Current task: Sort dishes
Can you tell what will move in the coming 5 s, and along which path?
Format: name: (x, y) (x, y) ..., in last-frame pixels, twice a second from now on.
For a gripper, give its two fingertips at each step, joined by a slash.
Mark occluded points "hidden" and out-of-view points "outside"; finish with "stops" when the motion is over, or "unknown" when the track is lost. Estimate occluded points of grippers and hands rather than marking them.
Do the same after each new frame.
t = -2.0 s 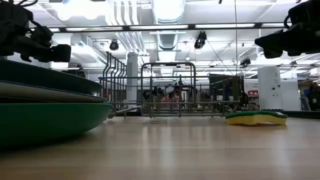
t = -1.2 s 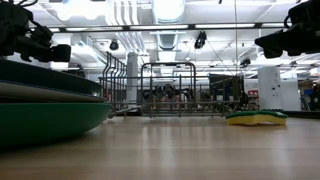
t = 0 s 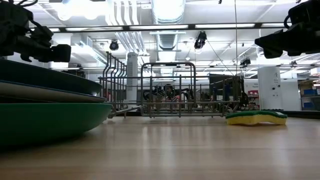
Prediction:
robot's left gripper: (62, 58)/(67, 58) (62, 58)/(67, 58) (62, 58)/(67, 58) (73, 10)/(73, 7) outside outside outside outside outside outside (70, 1)/outside
robot's right gripper: (259, 42)/(256, 43) (259, 42)/(256, 43) (259, 42)/(256, 43) (257, 29)/(254, 30) (259, 10)/(256, 11) (260, 5)/(258, 7) outside (194, 8)/(194, 9) (160, 8)/(160, 10) (136, 15)/(136, 18) (116, 22)/(118, 27)

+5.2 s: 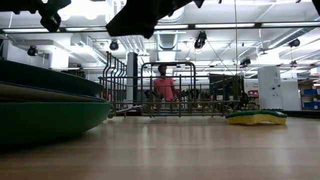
dark teal plate: (40, 82) (41, 83) (42, 83) (42, 83) (42, 83) (46, 84) (54, 81) (70, 54) (112, 7) (136, 7) (145, 24)
robot's left gripper: (70, 2)/outside (70, 2)/outside (70, 2)/outside (70, 2)/outside (70, 3)/outside (70, 3)/outside (70, 4)/outside (70, 4)/outside (70, 5)/outside (74, 9)/(70, 2) (74, 4)/outside
robot's right gripper: (106, 29)/(109, 34) (76, 33)/(81, 37) (58, 65)/(65, 68) (62, 76)/(69, 78) (69, 90)/(74, 90) (71, 91)/(72, 91) (67, 78)/(67, 78) (79, 41)/(79, 41) outside outside (148, 13)/(148, 13)

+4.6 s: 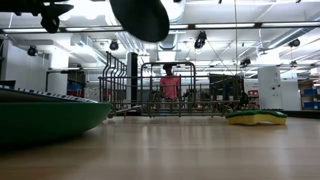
dark teal plate: (139, 9) (146, 28) (153, 48) (161, 62) (173, 58) (184, 56) (194, 59) (199, 63) (203, 68) (205, 71) (205, 71)
robot's right gripper: outside (148, 15)/(148, 15) (153, 27)/(153, 27) (154, 37)/(154, 37) (160, 32)/(160, 32) (183, 30)/(183, 30) (191, 26)/(191, 26) (193, 34)/(193, 34) (198, 39)/(198, 39) (201, 42)/(201, 42) (201, 42)/(200, 40)

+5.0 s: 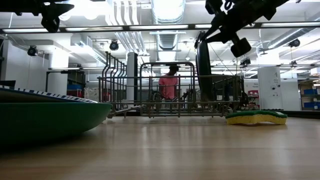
dark teal plate: (205, 71) (205, 72) (206, 74) (208, 76) (211, 77) (216, 79) (221, 81) stops
robot's left gripper: (74, 6)/outside (74, 6)/outside (74, 6)/outside (74, 6)/outside (74, 6)/outside (74, 6)/outside outside outside outside outside outside
robot's right gripper: (201, 42)/(200, 40) (202, 44)/(200, 40) (203, 44)/(199, 39) (205, 50)/(200, 45) (211, 57)/(206, 53) (217, 48)/(214, 45) (223, 28)/(222, 29) (207, 1)/(205, 6) (182, 5)/(180, 7) (172, 18)/(171, 19) (166, 12)/(166, 13)

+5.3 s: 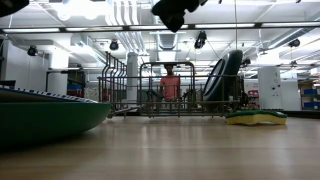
blue and white striped plate: (35, 101) (35, 101) (36, 101) (38, 101) (39, 100) (36, 100) (31, 99) (30, 98) (30, 98) (30, 98) (36, 71)
green plate: (41, 123) (41, 123) (41, 123) (41, 122) (42, 122) (37, 120) (30, 120) stops
robot's right gripper: (152, 11)/(152, 12) (121, 35)/(121, 36) (97, 49)/(97, 50) (86, 67)/(86, 68) (91, 74)/(94, 78) (91, 75)/(97, 83) (92, 76)/(99, 85) (89, 73)/(98, 83) (87, 72)/(102, 83) (80, 92)/(98, 102) (67, 79)/(84, 90)

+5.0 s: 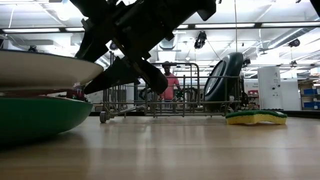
blue and white striped plate: (36, 71) (37, 71) (37, 66) (42, 46) (55, 10) (116, 1) (151, 0) (162, 1) (176, 16) (190, 13) (202, 17)
dark red plate: (31, 105) (36, 101) (40, 100) (38, 102) (35, 101) stops
robot's right gripper: (67, 79)/(84, 90) (75, 79)/(77, 81) (78, 53)/(78, 53) (81, 31)/(81, 31) outside outside outside outside outside outside outside

